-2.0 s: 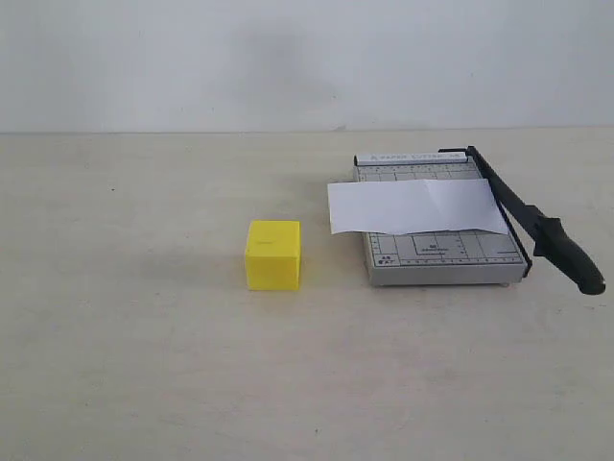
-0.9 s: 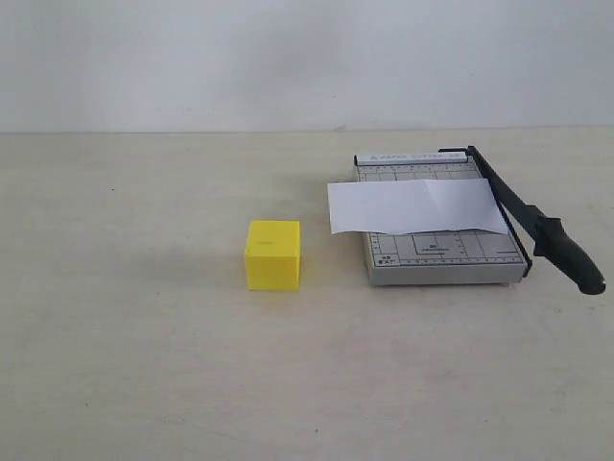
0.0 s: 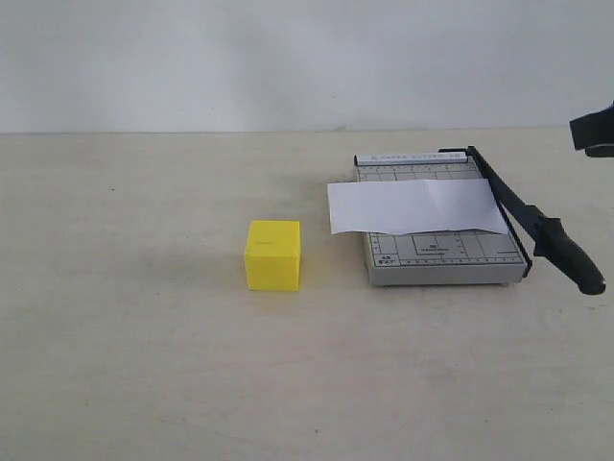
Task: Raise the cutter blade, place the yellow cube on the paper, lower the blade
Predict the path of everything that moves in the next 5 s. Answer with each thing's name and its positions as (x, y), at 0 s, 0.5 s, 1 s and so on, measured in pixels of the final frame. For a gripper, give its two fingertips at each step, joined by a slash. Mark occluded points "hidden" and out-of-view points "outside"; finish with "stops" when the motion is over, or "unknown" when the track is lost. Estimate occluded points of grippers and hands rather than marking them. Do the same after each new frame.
black cutter blade with handle: (543, 228) (543, 228) (543, 228) (543, 228) (544, 227) (544, 226) (547, 220) (554, 199) (556, 183) (557, 140) (556, 134)
right gripper: (573, 134)/(586, 145) (563, 180)/(571, 201) (546, 226)/(561, 240) (553, 238)/(566, 270) (553, 236)/(567, 269) (554, 235)/(568, 269) (555, 226)/(570, 259) (558, 194)/(576, 220) (559, 170)/(577, 196) (554, 112)/(574, 136) (552, 107)/(578, 124)

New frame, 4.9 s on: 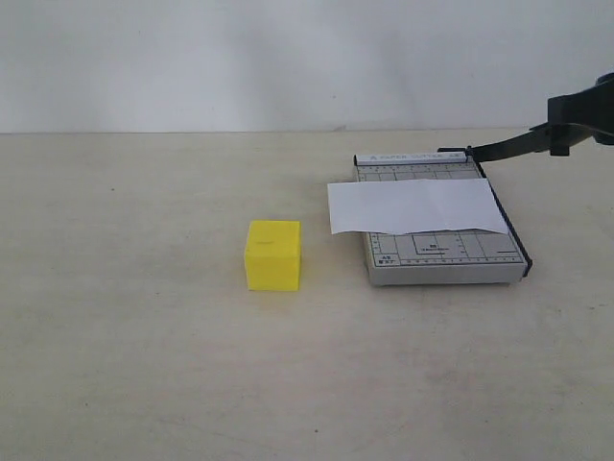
left gripper: outside outside outside outside outside outside outside (153, 109)/(151, 101) (382, 217)/(382, 211) (447, 223)/(449, 217) (455, 234)/(457, 228)
right gripper: (550, 110)/(576, 128) (560, 93)/(585, 109) outside outside outside outside outside outside outside outside outside

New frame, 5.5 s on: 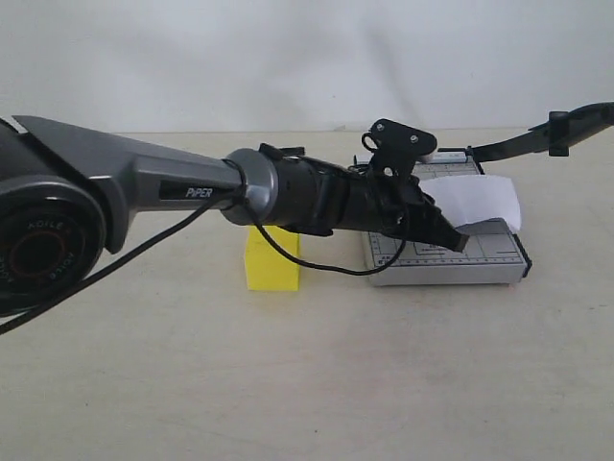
yellow cube: (273, 255) (273, 255) (273, 255) (273, 255) (273, 255) (273, 255) (273, 255) (274, 250) (278, 228) (283, 207) (307, 189)
white paper strip: (436, 204) (443, 206) (449, 208) stops
left gripper: (462, 245)/(464, 239) (470, 246)/(472, 240) (473, 231)/(475, 226) (454, 155)/(454, 149) (388, 169)/(359, 147) (342, 202)/(298, 169) (342, 227)/(312, 198) (342, 242)/(323, 217) (341, 215)/(318, 195) (341, 189)/(313, 172) (362, 171)/(332, 155)

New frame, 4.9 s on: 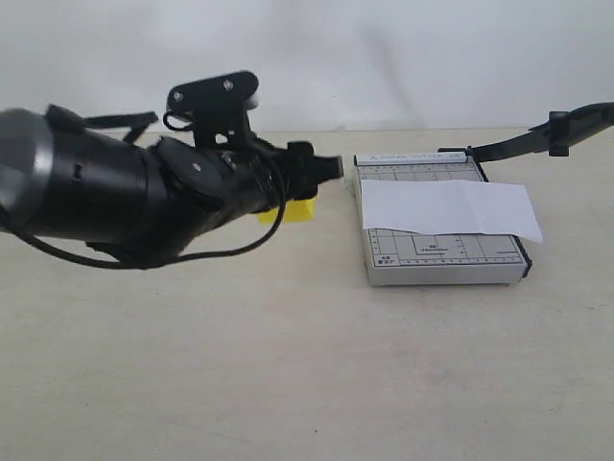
yellow cube: (286, 189) (393, 189) (437, 192) (436, 200) (431, 202) stops
left gripper: (341, 168)/(309, 154) (447, 182)/(422, 161) (486, 201)/(468, 174) (481, 223)/(467, 192) (470, 228)/(474, 202) (492, 159)/(489, 129) (499, 129)/(482, 96) (328, 86)/(313, 40) (58, 115)/(37, 65) outside outside

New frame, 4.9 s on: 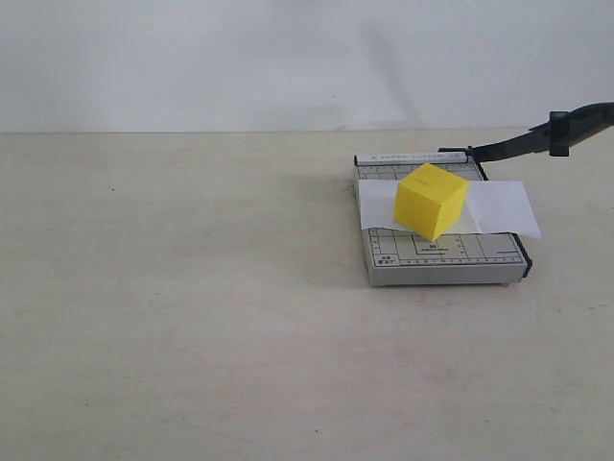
black cutter blade with handle: (556, 134) (556, 134) (556, 134) (556, 134) (556, 134) (556, 134) (557, 136) (557, 158) (556, 177) (551, 201) (545, 222)
right gripper: outside outside outside outside outside (558, 53)/(577, 93) (560, 62)/(587, 100) (557, 96)/(588, 133) (550, 124)/(584, 161) (541, 166)/(577, 199) (520, 221)/(554, 256)

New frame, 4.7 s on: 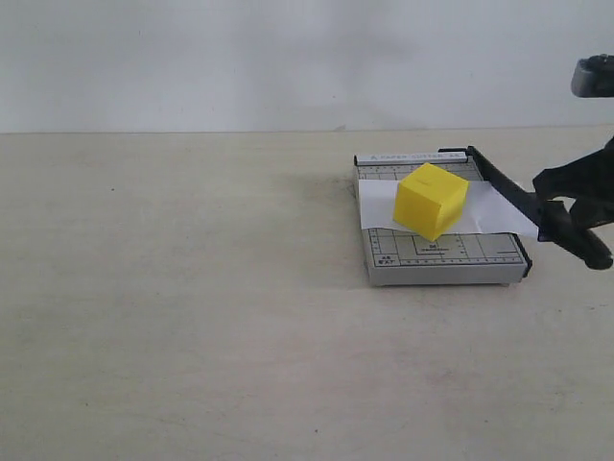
black cutter blade with handle: (548, 215) (543, 227) (543, 227) (543, 227) (542, 228) (539, 238) (535, 245) stops
right gripper: (536, 190)/(573, 220) (508, 241)/(542, 280) (530, 203)/(555, 224) (527, 225)/(547, 248) (524, 239)/(549, 268) (520, 254)/(550, 285) (515, 265)/(547, 297) (515, 265)/(547, 297) (511, 268)/(530, 299) (536, 174)/(551, 211) outside

